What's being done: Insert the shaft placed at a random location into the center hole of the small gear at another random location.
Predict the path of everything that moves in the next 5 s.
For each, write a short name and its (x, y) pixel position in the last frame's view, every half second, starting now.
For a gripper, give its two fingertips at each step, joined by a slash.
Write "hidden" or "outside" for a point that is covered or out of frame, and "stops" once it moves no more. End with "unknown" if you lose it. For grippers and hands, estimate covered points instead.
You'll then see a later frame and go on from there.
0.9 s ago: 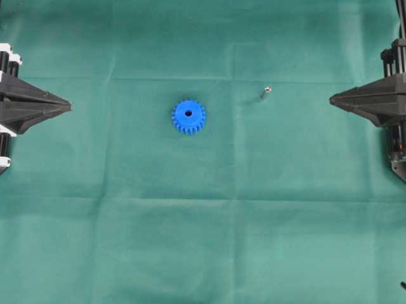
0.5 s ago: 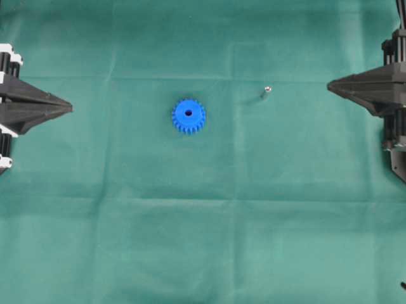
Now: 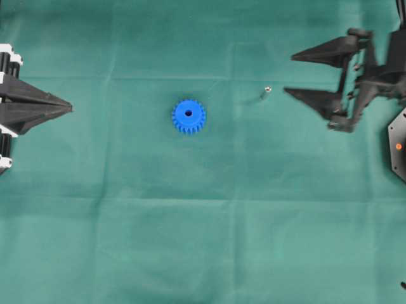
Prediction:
small metal shaft: (266, 93) (266, 93) (266, 93) (266, 91) (265, 86) (258, 85) (221, 97) (194, 106) (185, 109) stops
robot's right gripper: (280, 92)/(289, 52) (260, 96)/(270, 64) (258, 98)/(269, 69) (262, 87)/(264, 82) (261, 82)/(263, 77) (264, 78)/(266, 73) (230, 94)/(231, 88) (181, 108)/(181, 102) (178, 109)/(178, 103) stops

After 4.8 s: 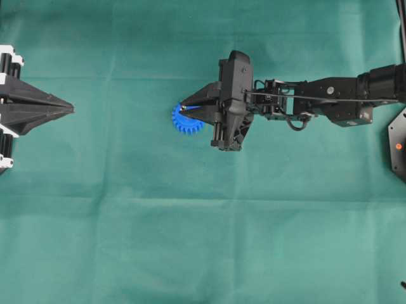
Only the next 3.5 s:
robot's right gripper: (176, 111)/(177, 105) (175, 104)/(176, 98) (177, 108)/(178, 102) (179, 110)/(180, 105) (181, 113)/(181, 107) (180, 122)/(182, 98) (179, 125)/(182, 92) (178, 121)/(181, 88)

